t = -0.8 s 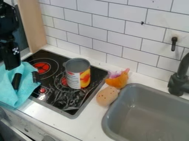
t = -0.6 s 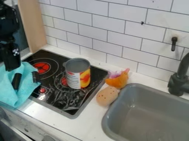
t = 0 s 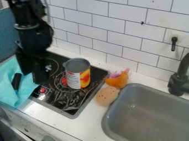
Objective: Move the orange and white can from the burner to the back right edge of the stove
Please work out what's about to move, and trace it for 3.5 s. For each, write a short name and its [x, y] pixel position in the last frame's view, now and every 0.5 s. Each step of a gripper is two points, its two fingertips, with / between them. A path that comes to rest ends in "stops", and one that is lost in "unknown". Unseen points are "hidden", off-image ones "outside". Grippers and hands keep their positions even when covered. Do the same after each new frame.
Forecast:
orange and white can: [78, 73] [78, 73] [79, 73] [83, 72] [88, 70] [89, 68] [90, 66] [90, 66]
black robot gripper: [26, 74]/[40, 83] [41, 81]/[57, 89] [56, 78]/[71, 86] [66, 76]/[81, 84] [70, 74]/[87, 82] [72, 72]/[88, 80] [73, 71]/[89, 79] [61, 72]/[78, 81]

